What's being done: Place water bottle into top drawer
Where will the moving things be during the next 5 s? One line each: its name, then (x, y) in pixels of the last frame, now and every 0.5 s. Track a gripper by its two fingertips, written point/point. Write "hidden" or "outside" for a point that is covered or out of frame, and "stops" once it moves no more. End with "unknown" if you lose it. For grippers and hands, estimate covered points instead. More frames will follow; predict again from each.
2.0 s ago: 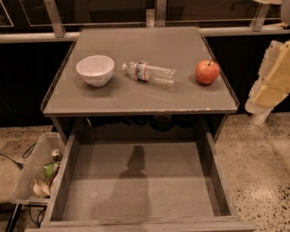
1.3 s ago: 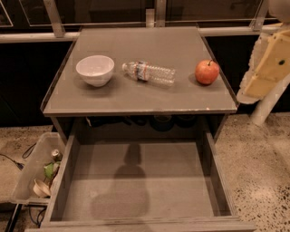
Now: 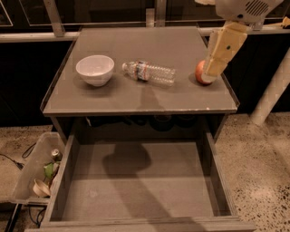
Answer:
robot gripper: (208, 79)/(197, 1) (178, 82)/(171, 11) (172, 85)/(169, 23) (177, 88)/(180, 38) (172, 91)/(177, 49) (162, 87)/(169, 46) (153, 84)/(160, 44) (152, 88)/(160, 50) (150, 92)/(160, 55) (150, 95)/(160, 60) (151, 95)/(160, 62)

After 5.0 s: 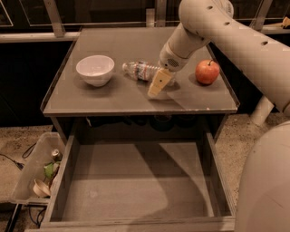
clear plastic water bottle: (150, 73) (147, 74) (145, 75) (148, 72) (153, 73) (166, 83) (179, 102) (178, 133) (171, 153) (165, 156) (158, 158)
robot gripper: (151, 95)/(160, 62) (153, 89)/(159, 65) (154, 87)/(159, 67) (158, 86)/(162, 65) (167, 90)/(171, 64) (182, 101)/(186, 72) (193, 123)/(198, 92) (192, 154)/(197, 125) (184, 173)/(189, 146) (177, 175)/(181, 150) (170, 174)/(174, 152)

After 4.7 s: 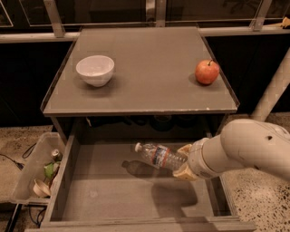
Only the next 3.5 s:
clear plastic water bottle: (163, 157) (156, 158) (153, 160) (152, 162) (152, 162) (152, 163) (151, 167) (150, 171)
robot gripper: (174, 174)/(179, 151) (167, 175)/(171, 153) (164, 176)/(168, 155) (162, 177)/(167, 156) (162, 177)/(167, 157) (162, 178)/(167, 157) (161, 182)/(165, 159) (161, 186)/(164, 162)

